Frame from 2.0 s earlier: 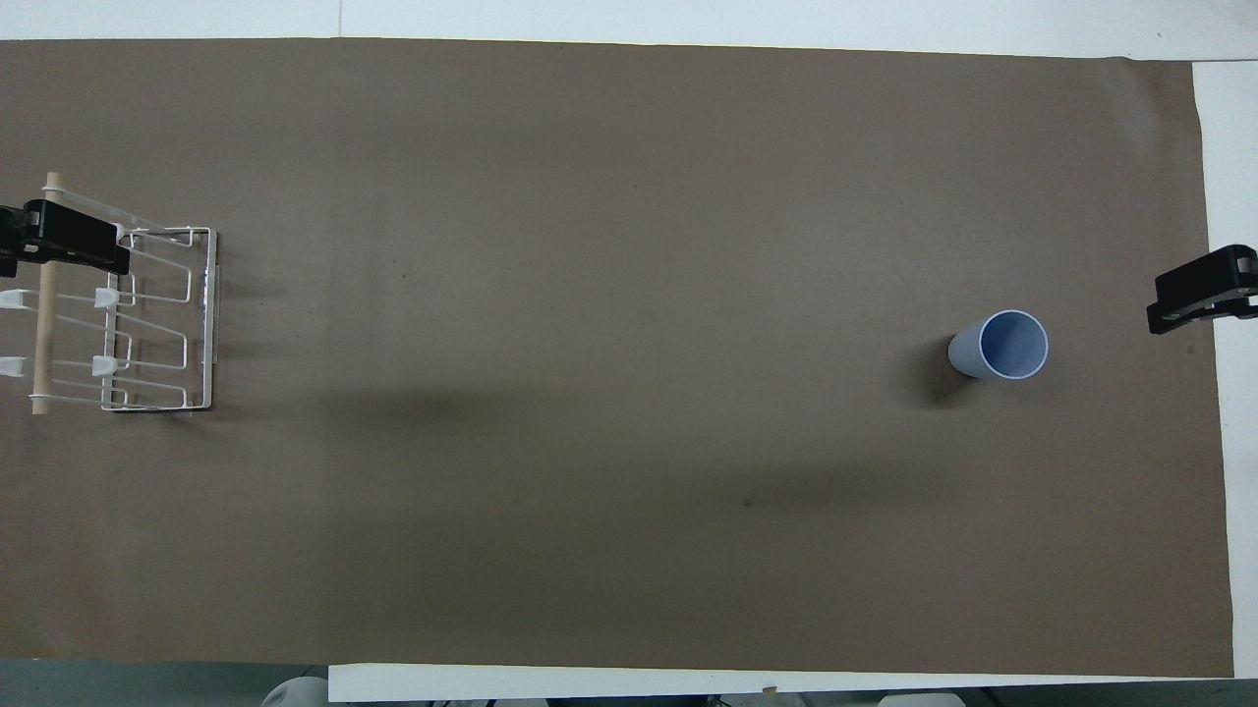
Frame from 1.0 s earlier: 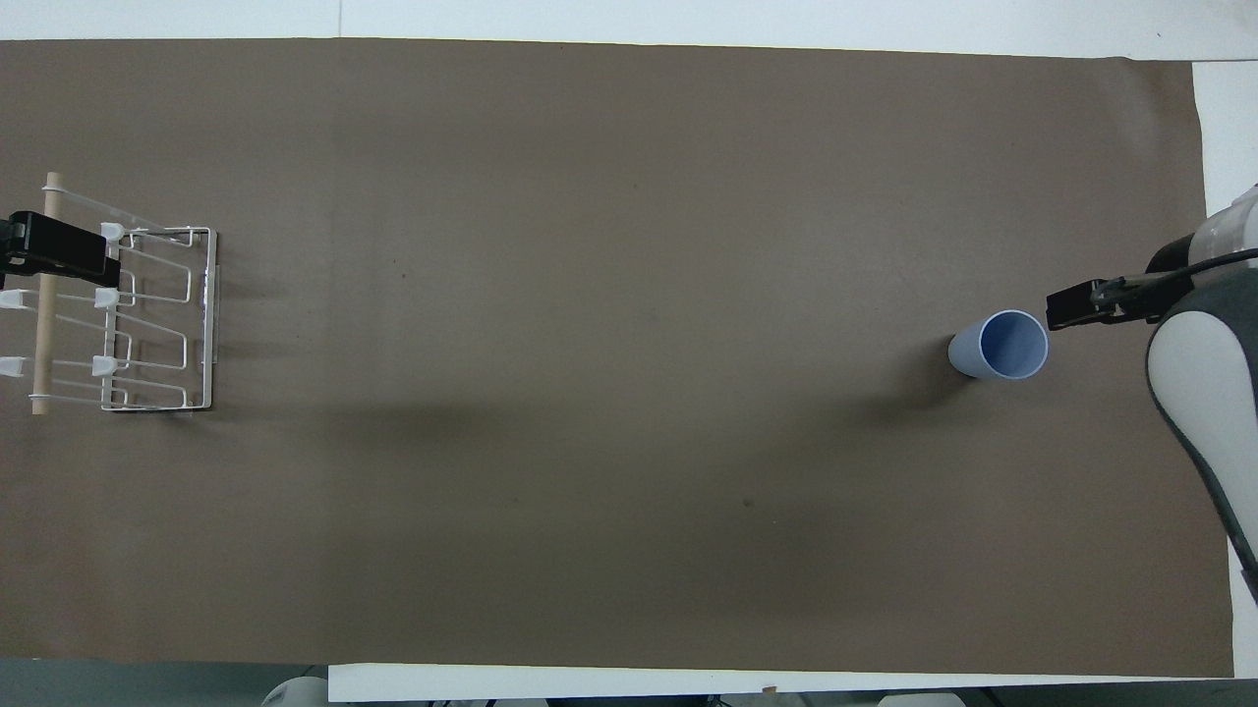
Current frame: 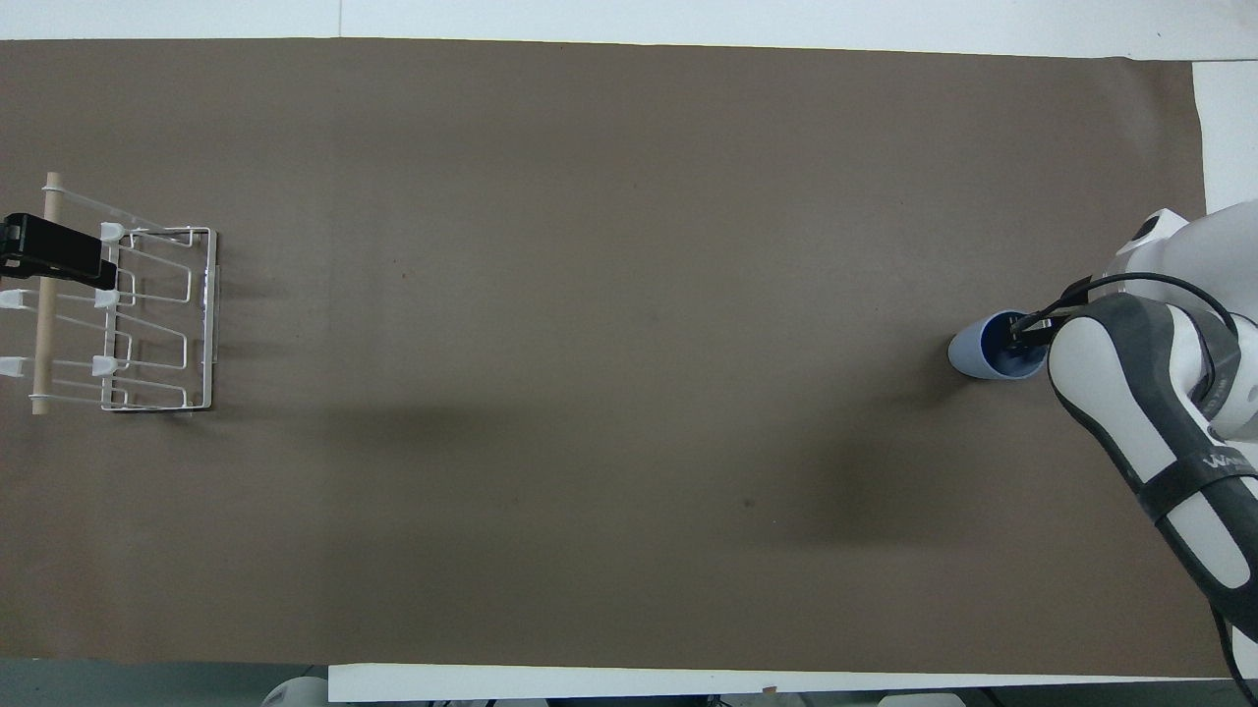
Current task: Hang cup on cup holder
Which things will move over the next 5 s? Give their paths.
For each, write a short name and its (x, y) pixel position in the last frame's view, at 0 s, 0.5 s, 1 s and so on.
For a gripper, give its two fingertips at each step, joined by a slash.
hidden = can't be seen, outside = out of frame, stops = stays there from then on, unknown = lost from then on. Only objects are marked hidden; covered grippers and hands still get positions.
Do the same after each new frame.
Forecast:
blue plastic cup: (998, 346) (983, 329) (877, 301) (670, 294) (584, 306) (577, 307) (579, 306) (580, 306) (580, 306) (585, 299) (566, 285)
robot's left gripper: (101, 275)/outside (97, 275)/outside (101, 280)/outside (106, 286)/outside (327, 281)/(270, 356) (446, 268)/(424, 360) (518, 270)/(512, 363) (546, 249)/(551, 344) (581, 258)/(591, 348) (597, 260)/(605, 337) (579, 249)/(587, 325)
robot's right gripper: (1030, 341)/(1002, 344) (1026, 339)/(1023, 340) (920, 314)/(917, 314) (686, 313)/(683, 311) (600, 335)/(597, 333) (599, 336)/(597, 334) (600, 336)/(598, 334) (600, 336)/(598, 334) (600, 336)/(598, 333) (605, 330)/(602, 325) (689, 307)/(653, 262)

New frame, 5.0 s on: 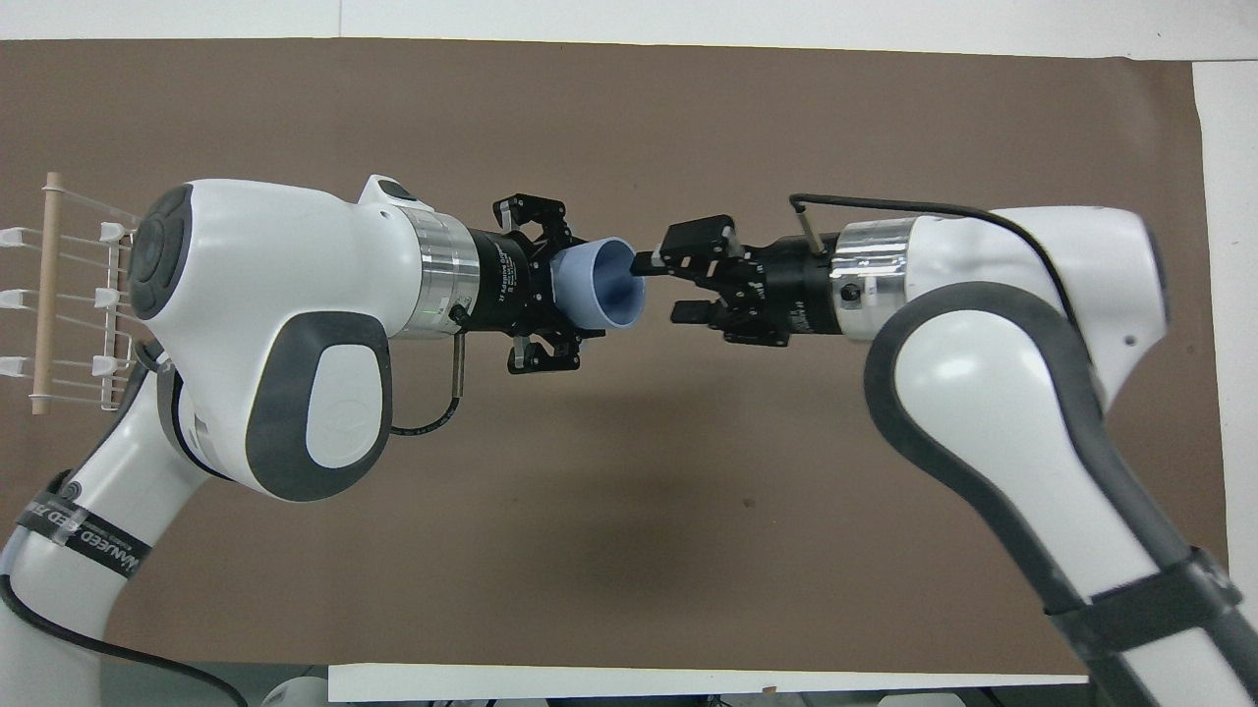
blue plastic cup: (584, 285) (379, 291) hidden hidden (24, 192) (45, 202) (78, 211) hidden hidden (155, 243) (155, 243)
robot's left gripper: (588, 248)/(597, 325) (379, 256)/(374, 325) (105, 215)/(89, 288) outside (52, 178)/(30, 245) (68, 187)/(47, 252) (98, 196)/(77, 256) (78, 168)/(53, 245) (2, 113)/outside (82, 188)/outside (140, 227)/(39, 271)
robot's right gripper: (667, 312)/(634, 270) (947, 291)/(880, 252) (1240, 332)/(1120, 310) outside/(1151, 333) stops

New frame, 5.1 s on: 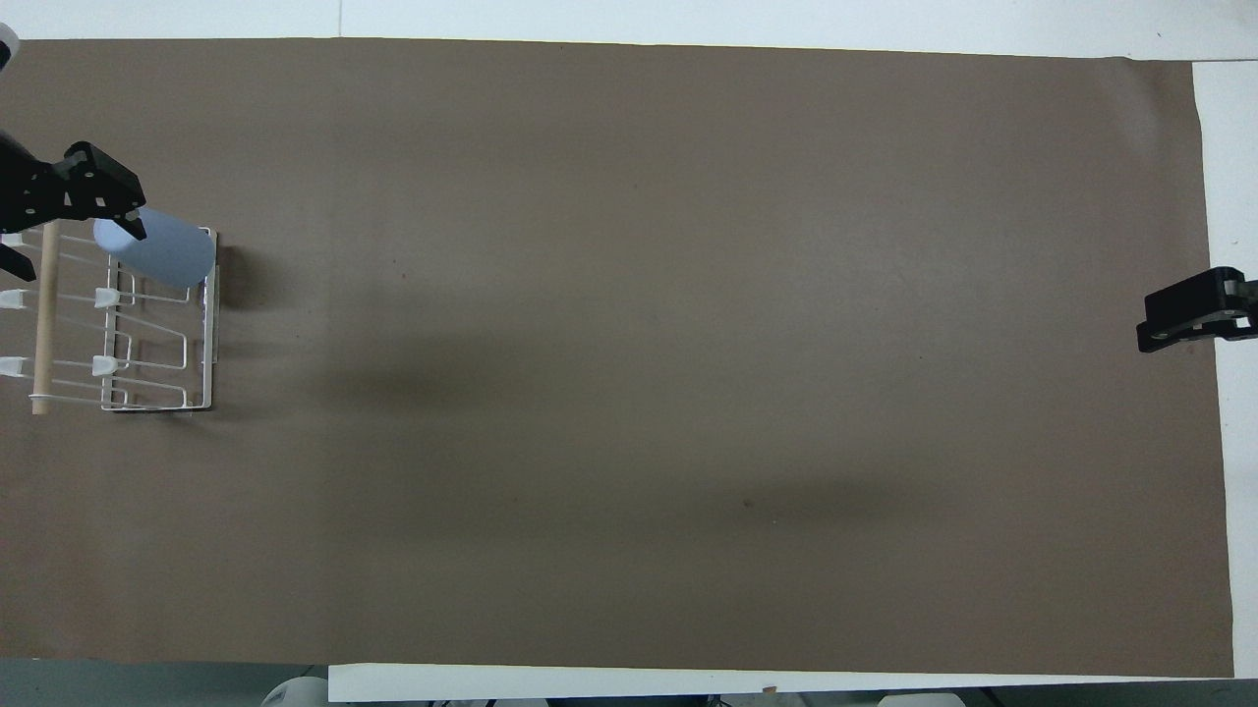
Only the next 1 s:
robot's left gripper: (128, 230)/(24, 266) (72, 230)/outside (67, 212)/outside

